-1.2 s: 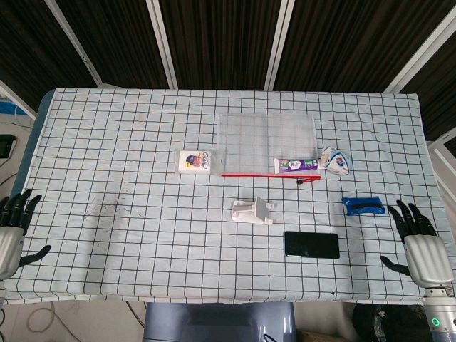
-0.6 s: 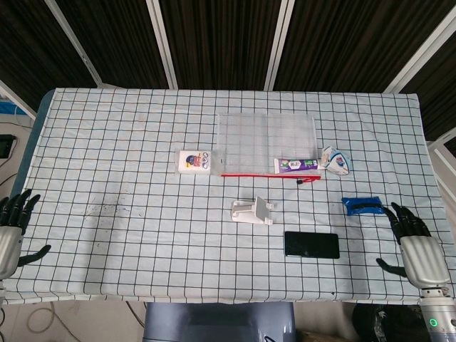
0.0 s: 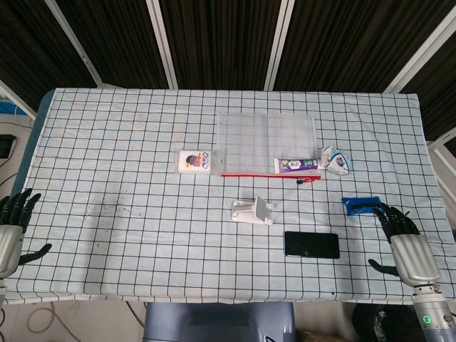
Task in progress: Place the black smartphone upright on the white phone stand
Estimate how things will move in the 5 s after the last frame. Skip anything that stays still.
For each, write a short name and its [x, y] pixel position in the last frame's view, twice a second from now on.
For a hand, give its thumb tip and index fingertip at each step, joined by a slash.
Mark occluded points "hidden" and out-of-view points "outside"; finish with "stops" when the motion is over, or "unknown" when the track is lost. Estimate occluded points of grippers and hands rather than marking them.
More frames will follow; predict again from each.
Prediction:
black smartphone: [311, 244] [311, 244] [311, 244] [311, 244] [311, 243] [311, 244] [307, 241] [291, 221] [269, 200] [261, 193] [258, 191]
right robot hand: [369, 261]/[373, 209] [331, 263]/[325, 222] [311, 263]/[304, 225] [301, 261]/[296, 226] [299, 258]/[296, 227] [298, 257]/[296, 228] [295, 254]/[294, 225] [282, 231]/[284, 201] [265, 208]/[265, 182] [258, 201]/[259, 177] [255, 200]/[257, 176]

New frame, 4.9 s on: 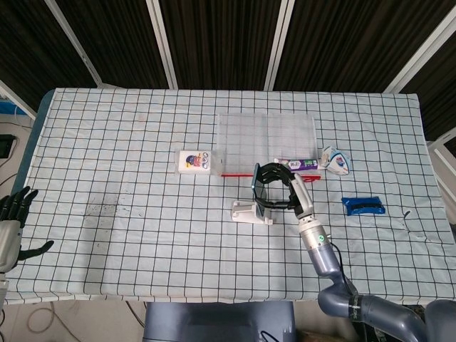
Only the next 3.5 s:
black smartphone: [259, 190] [257, 196] [256, 198] [255, 199] [256, 200] [255, 201] stops
right robot hand: [256, 199]/[257, 175] [253, 205]/[256, 181] [250, 206]/[255, 183] [250, 207]/[255, 184] [250, 209]/[256, 184] [249, 212]/[256, 179] [249, 217]/[263, 172] [254, 226]/[267, 177]

